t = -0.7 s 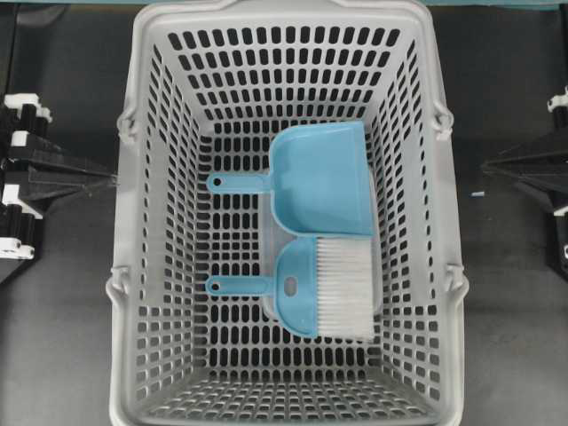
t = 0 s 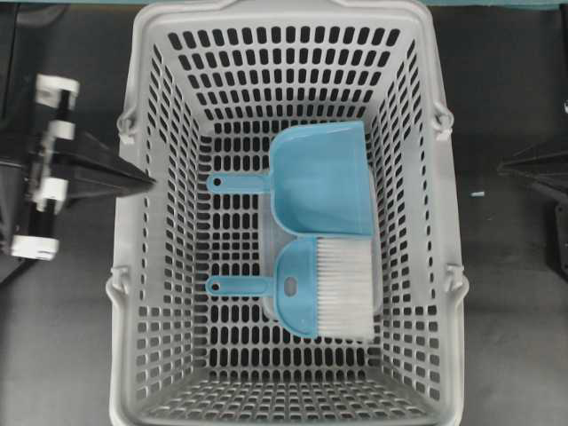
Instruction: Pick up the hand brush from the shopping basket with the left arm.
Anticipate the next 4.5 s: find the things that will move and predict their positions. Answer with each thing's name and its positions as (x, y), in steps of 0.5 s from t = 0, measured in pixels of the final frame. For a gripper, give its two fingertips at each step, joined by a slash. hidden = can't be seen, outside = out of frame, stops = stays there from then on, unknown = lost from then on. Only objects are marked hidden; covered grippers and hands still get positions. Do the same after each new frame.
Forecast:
blue hand brush: (304, 287) (304, 287) (304, 287) (304, 287) (304, 287) (304, 287) (304, 288) (305, 287) (307, 275) (307, 251)
robot's left gripper: (164, 185)/(164, 192) (212, 183)/(208, 232) (250, 210)/(246, 280) (250, 241)/(249, 307) (252, 257)/(251, 320) (241, 259)/(240, 318) (250, 273)/(249, 310) (249, 285)/(248, 305) (247, 268)/(246, 293) (236, 244)/(234, 271)
robot's right gripper: (522, 183)/(520, 169) (528, 218)/(519, 139) (560, 213)/(548, 131) (552, 218)/(540, 139) (546, 221)/(535, 143) stops

